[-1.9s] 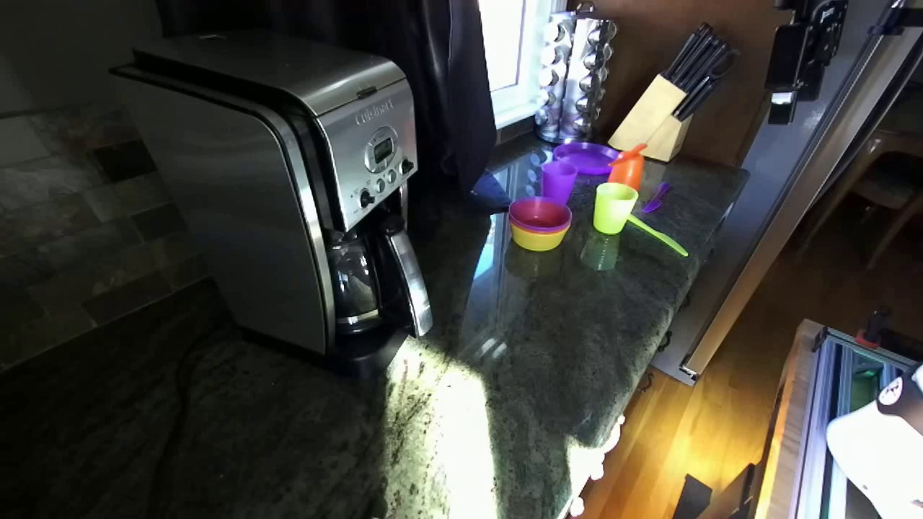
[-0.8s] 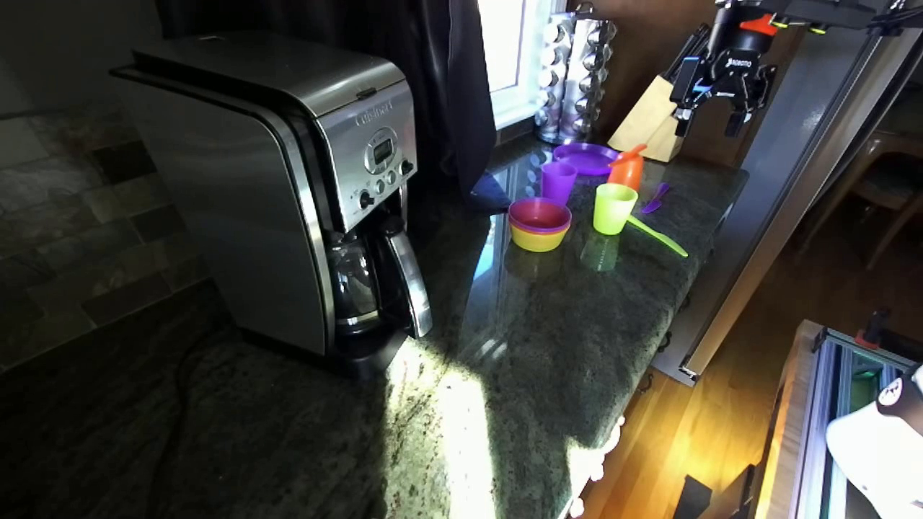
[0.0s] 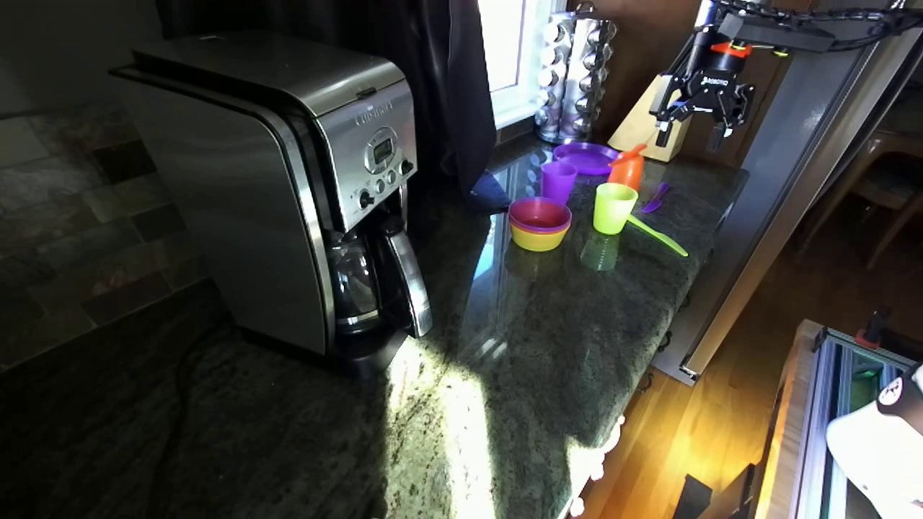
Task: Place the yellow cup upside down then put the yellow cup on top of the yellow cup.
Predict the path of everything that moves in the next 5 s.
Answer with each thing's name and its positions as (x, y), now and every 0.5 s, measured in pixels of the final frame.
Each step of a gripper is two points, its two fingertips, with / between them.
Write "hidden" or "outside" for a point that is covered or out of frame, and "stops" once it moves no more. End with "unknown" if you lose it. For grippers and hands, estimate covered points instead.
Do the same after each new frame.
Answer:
gripper: (710, 151)/(663, 147) (670, 158)/(626, 148) (651, 175)/(609, 163) (641, 185)/(600, 174) (639, 198)/(598, 188) (641, 206)/(599, 198) (642, 209)/(599, 203) (636, 213)/(593, 206) (627, 216)/(586, 208) (628, 218)/(586, 211) (628, 222)/(587, 216)

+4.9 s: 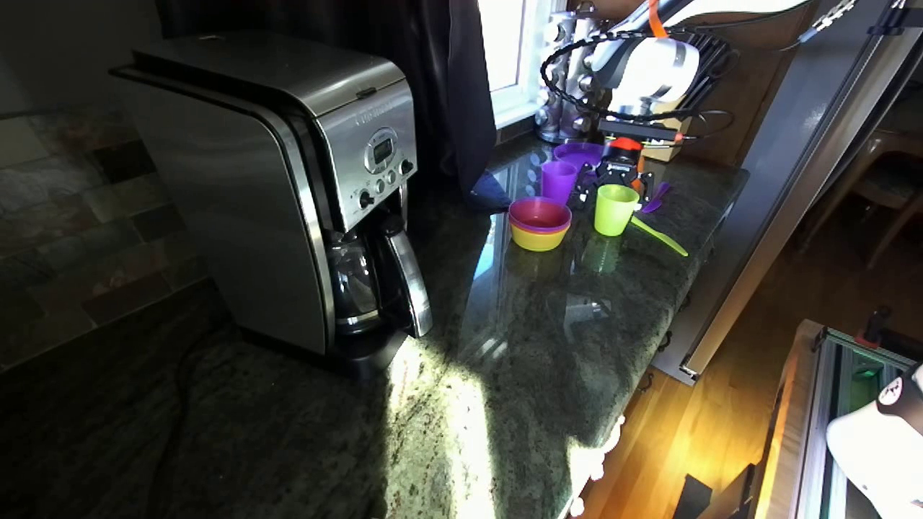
yellow-green plastic cup: (616, 209) (612, 210) (609, 205) (607, 193) (606, 188) (607, 190) (609, 192) (609, 197) (610, 202) (600, 218) (593, 221)
gripper: (628, 222)/(587, 215) (621, 226)/(592, 222) (620, 224)/(592, 219) (617, 209)/(588, 202) (614, 204)/(587, 193) (619, 209)/(592, 200) (617, 203)/(591, 193) (620, 205)/(594, 197) (618, 205)/(591, 200) (617, 209)/(584, 203) (623, 216)/(582, 211)

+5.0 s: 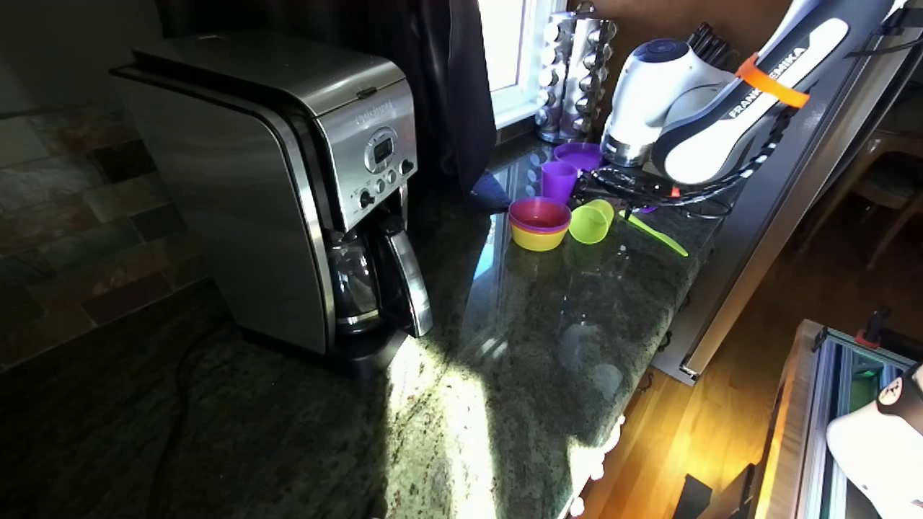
yellow-green plastic cup: (593, 221) (593, 220) (593, 219) (594, 220) (592, 217) (591, 216) (588, 216) (586, 215) (592, 212) (601, 207) (608, 197)
gripper: (623, 216)/(582, 211) (628, 216)/(587, 209) (626, 222)/(586, 209) (633, 218)/(592, 203) (635, 219)/(597, 202) (628, 223)/(593, 205) (620, 225)/(590, 209) (611, 224)/(590, 212) (618, 217)/(596, 205) (629, 205)/(604, 192) (630, 190)/(603, 180)

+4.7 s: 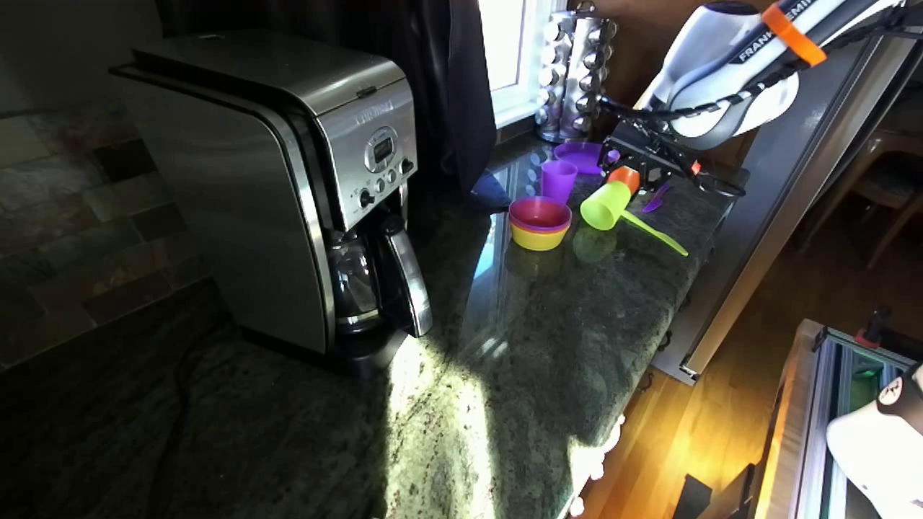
yellow-green plastic cup: (606, 205) (610, 190) (611, 194) (612, 207) (617, 202) (621, 204) (618, 211) (611, 226) stops
gripper: (629, 199)/(603, 187) (631, 180)/(604, 170) (634, 177)/(605, 171) (635, 189)/(605, 183) (643, 184)/(613, 176) (651, 187)/(620, 180) (644, 190)/(613, 185) (640, 193)/(595, 184) (629, 186)/(583, 180) (652, 182)/(606, 180) (671, 172)/(626, 174)

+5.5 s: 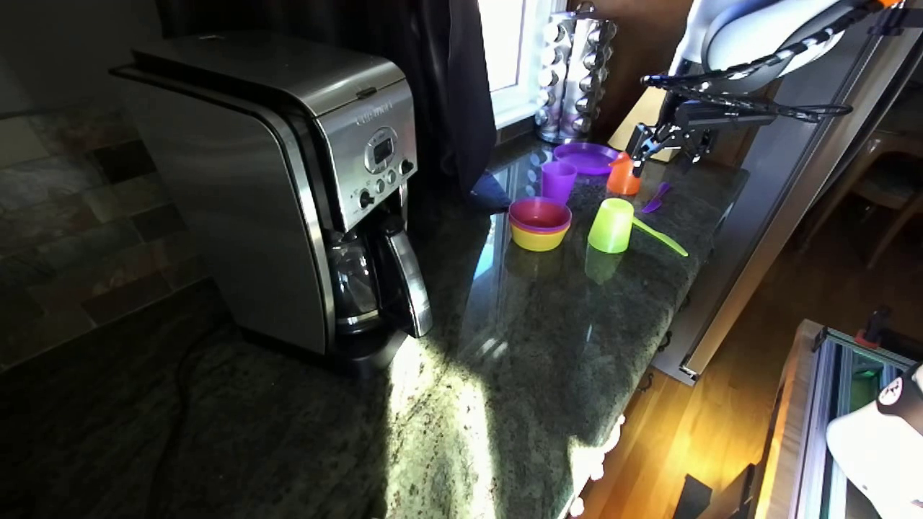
yellow-green plastic knife: (655, 234) (655, 234) (655, 234) (655, 234) (655, 234) (653, 234) (652, 235) (651, 235) (659, 229) (667, 218) (665, 206)
gripper: (680, 171)/(637, 175) (685, 178)/(645, 184) (675, 196)/(636, 203) (660, 211)/(626, 215) (648, 220)/(627, 223) (641, 223)/(632, 224) (648, 220)/(625, 223) (641, 222)/(634, 222) (645, 223)/(638, 223) (656, 206)/(649, 207) (661, 188)/(653, 188)

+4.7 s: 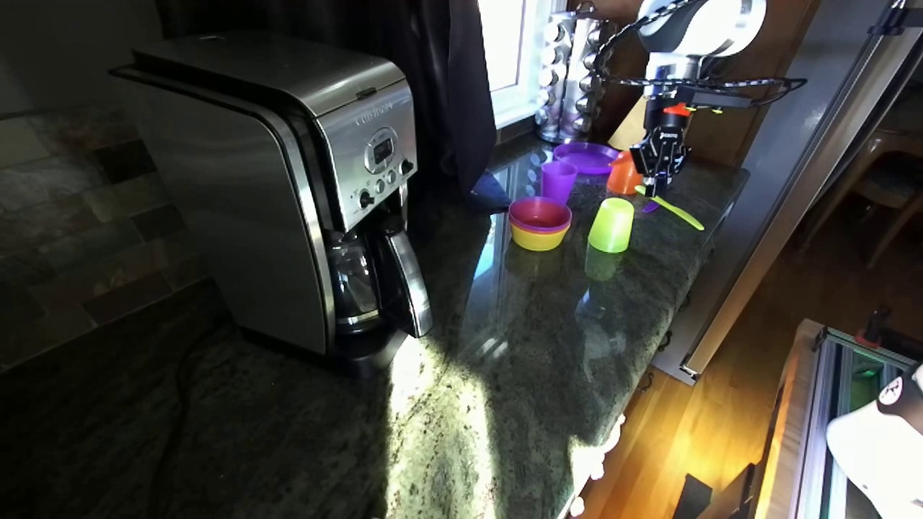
yellow-green plastic knife: (671, 208) (661, 205) (651, 202) (641, 201) (633, 202) (627, 203) stops
gripper: (660, 197)/(653, 197) (657, 185)/(649, 185) (641, 186)/(632, 186) (631, 187)/(622, 187) (625, 188)/(616, 189) (619, 190)/(609, 190) stops

